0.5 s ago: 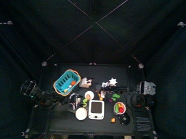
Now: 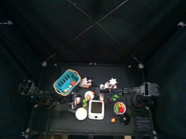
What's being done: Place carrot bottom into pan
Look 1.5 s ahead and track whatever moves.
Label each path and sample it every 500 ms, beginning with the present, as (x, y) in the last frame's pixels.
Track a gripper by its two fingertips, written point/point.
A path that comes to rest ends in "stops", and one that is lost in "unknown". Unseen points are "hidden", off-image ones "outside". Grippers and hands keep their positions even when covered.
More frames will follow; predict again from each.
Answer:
orange carrot piece: (94, 93) (87, 103) (83, 113) (81, 113)
left gripper: (80, 104)/(81, 97) (78, 101)/(79, 95) (76, 100)/(78, 95) (76, 100)/(78, 95)
right gripper: (93, 94)/(94, 92) (87, 105)/(87, 102) (82, 114)/(82, 112) (80, 114)/(80, 111)

